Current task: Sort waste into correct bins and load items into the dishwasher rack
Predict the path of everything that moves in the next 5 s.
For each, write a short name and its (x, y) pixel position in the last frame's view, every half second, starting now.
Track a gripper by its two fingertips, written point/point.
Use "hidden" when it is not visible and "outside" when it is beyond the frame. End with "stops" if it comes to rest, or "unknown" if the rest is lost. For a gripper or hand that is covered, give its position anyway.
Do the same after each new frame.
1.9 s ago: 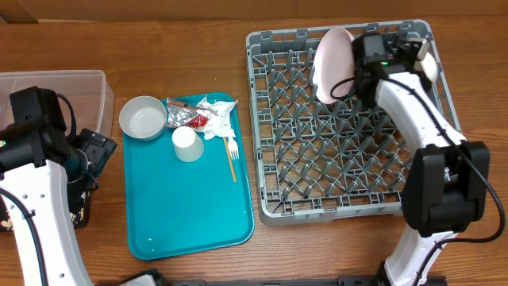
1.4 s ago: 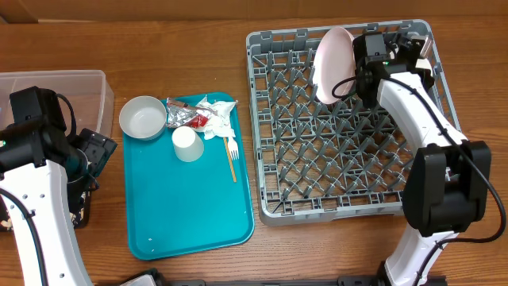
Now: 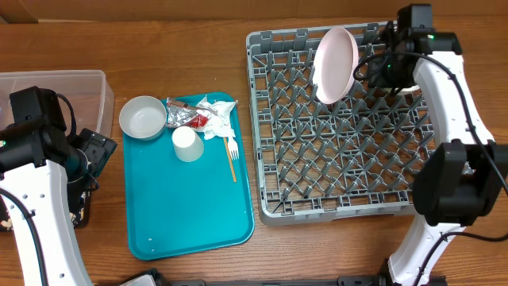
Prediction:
white bowl: (404, 78) (403, 84) (398, 81) (388, 76) (373, 85) (377, 87) (382, 92) (389, 106) stops
robot's right gripper: (367, 81)/(387, 82) (379, 82)/(380, 82) (369, 68)/(369, 68) (387, 61)/(387, 61) (377, 71)/(377, 71) (379, 72)/(379, 72) (408, 79)/(409, 79) (449, 70)/(466, 86) (325, 48)/(364, 60) (228, 95)/(266, 89) (206, 108)/(242, 100)

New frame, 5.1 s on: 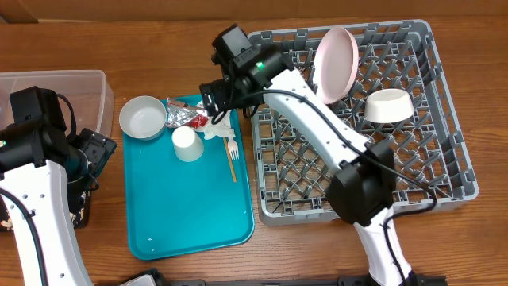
red and silver foil wrapper: (189, 114) (189, 114) (189, 114) (189, 114) (189, 114) (189, 114) (189, 114) (189, 114) (186, 112) (176, 87) hidden
robot's left gripper: (83, 198)/(107, 156) (83, 198)/(107, 155) (83, 198)/(107, 155) (84, 197)/(107, 154) (136, 140)/(161, 107) (171, 94)/(213, 87) (176, 97)/(214, 100) (183, 114)/(216, 119) (198, 115)/(203, 116) (198, 92)/(198, 92) (120, 60)/(121, 60)
robot's right gripper: (208, 110)/(245, 103) (221, 73)/(263, 67) (415, 25)/(466, 46) (491, 47)/outside stops

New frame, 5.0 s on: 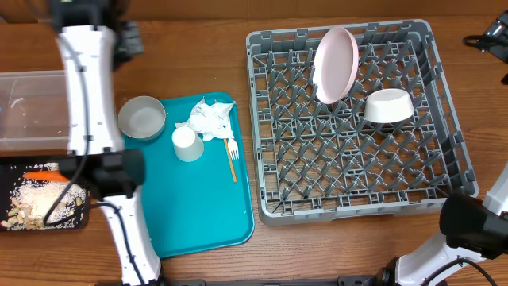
crumpled white napkin: (209, 120) (209, 120) (209, 120) (209, 120) (209, 120) (209, 121) (207, 123) (205, 87) (174, 80) (124, 98) (75, 117)
robot's left gripper: (120, 60)/(121, 60) (35, 106)/(67, 83) (63, 91)/(101, 70) (194, 66)/(234, 73) (195, 97)/(230, 106) (199, 111)/(232, 121) (211, 113)/(219, 115) (211, 79)/(211, 79) (96, 57)/(96, 57) (14, 104)/(46, 75) (63, 89)/(95, 70)

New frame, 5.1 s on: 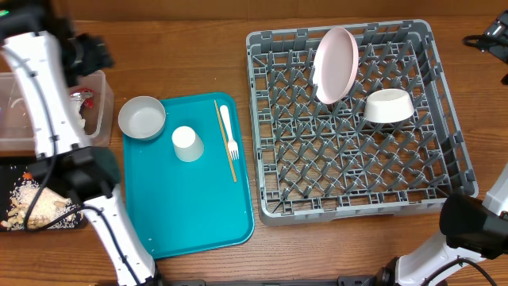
grey bowl: (142, 118) (142, 118) (142, 118) (138, 123) (128, 114) (149, 130) (186, 169) (195, 201) (196, 211) stops
robot's left gripper: (82, 82)/(114, 66) (144, 100)/(169, 92) (149, 117)/(171, 109) (160, 118)/(162, 117) (152, 108)/(152, 108) (152, 91)/(152, 91) (210, 166)/(210, 166) (217, 204)/(217, 204) (201, 215)/(222, 214) (158, 172)/(205, 162) (101, 190)/(144, 161)
robot's right gripper: (492, 47)/outside (492, 47)/outside (492, 47)/outside (492, 47)/outside (492, 47)/outside (492, 47)/outside (492, 47)/outside (492, 47)/outside (492, 47)/outside (492, 47)/outside (425, 42)/(458, 74)

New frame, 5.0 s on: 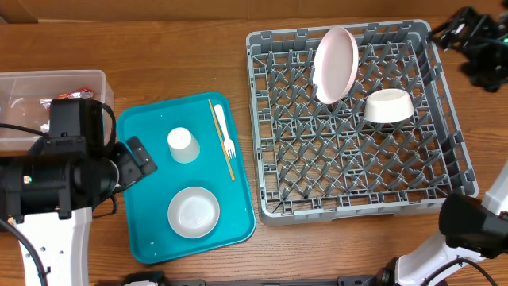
robot's left gripper: (101, 190)/(144, 161) (55, 229)/(75, 179) (45, 241)/(53, 188) (41, 239)/(46, 187) (40, 256)/(35, 204) (41, 255)/(35, 203) (43, 254)/(37, 202) stops
robot's right gripper: (425, 42)/(458, 74) (260, 118)/(303, 105) (217, 195)/(255, 170) (172, 246)/(202, 210) (174, 250)/(202, 218) (171, 249)/(200, 218) (178, 243)/(201, 219) (184, 241)/(201, 222) (191, 235)/(198, 228) (186, 226)/(192, 220) (182, 237)/(196, 222)

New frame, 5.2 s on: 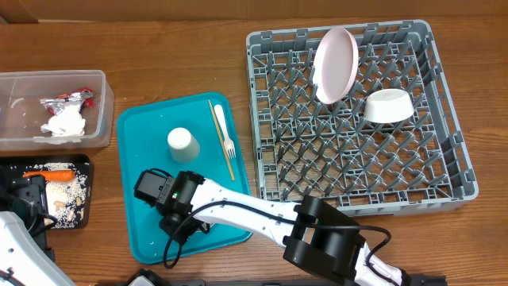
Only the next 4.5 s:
white bowl: (389, 106) (389, 106) (389, 106) (389, 106) (389, 106) (389, 106) (389, 106) (389, 106) (389, 106) (394, 94)
grey bowl: (194, 208) (203, 207) (221, 172) (297, 108) (346, 111) (347, 126) (337, 129) (329, 130) (341, 128) (364, 131)
robot's right gripper: (182, 238)/(197, 224) (192, 229)/(193, 228) (193, 194)/(193, 193) (298, 110)/(299, 110) (355, 110)/(355, 110) (348, 122)/(348, 122) (335, 125)/(335, 125) (327, 122)/(327, 122) (345, 118)/(346, 120) (369, 119)/(376, 125)

